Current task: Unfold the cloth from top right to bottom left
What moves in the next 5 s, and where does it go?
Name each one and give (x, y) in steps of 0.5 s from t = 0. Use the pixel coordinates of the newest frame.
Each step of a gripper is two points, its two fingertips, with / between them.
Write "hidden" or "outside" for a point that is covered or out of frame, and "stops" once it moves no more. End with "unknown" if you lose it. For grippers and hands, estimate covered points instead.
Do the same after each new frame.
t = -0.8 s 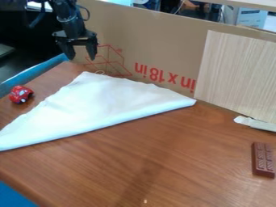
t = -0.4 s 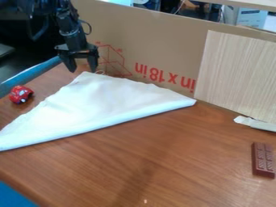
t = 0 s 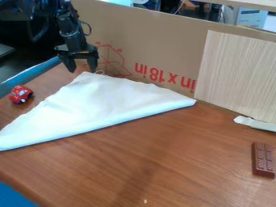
black robot gripper: (72, 73)/(93, 73) (73, 74)/(93, 74) (75, 76)/(95, 76) (78, 76)/(92, 77) (84, 76)/(89, 78) (86, 77)/(91, 78) (85, 76)/(89, 78) (82, 73)/(87, 75) (80, 67)/(85, 68) (77, 65)/(88, 65) (73, 69)/(93, 66)

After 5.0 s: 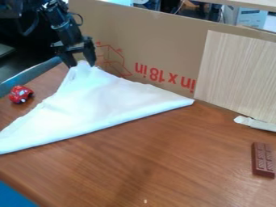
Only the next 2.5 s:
white cloth: (88, 105) (89, 104) (89, 103) (93, 106) (99, 112) (103, 116)
black robot gripper: (73, 69)/(93, 66) (76, 68)/(90, 67) (79, 66)/(87, 67) (75, 81)/(81, 83) (67, 107)/(72, 108) (61, 128)/(65, 128)

